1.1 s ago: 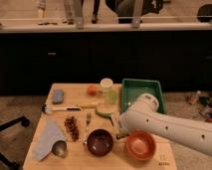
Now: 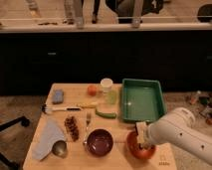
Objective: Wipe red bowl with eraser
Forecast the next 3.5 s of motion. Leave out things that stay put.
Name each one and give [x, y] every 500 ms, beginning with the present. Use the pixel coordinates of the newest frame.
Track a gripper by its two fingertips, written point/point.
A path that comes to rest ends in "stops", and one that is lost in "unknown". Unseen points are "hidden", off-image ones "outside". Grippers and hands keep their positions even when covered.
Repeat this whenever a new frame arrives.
red bowl: [141, 145] [141, 145] [141, 145] [141, 145] [141, 144] [140, 142] stops
white eraser: hidden hidden hidden [134, 149] [138, 147] [137, 144] [135, 142] [134, 142]
robot's right gripper: [143, 139]/[145, 139] [141, 145]/[143, 145] [131, 146]/[133, 145] [137, 149]/[139, 149] [143, 148]/[144, 148] [139, 143]/[141, 143] [141, 149]/[143, 149] [143, 147]/[144, 147]

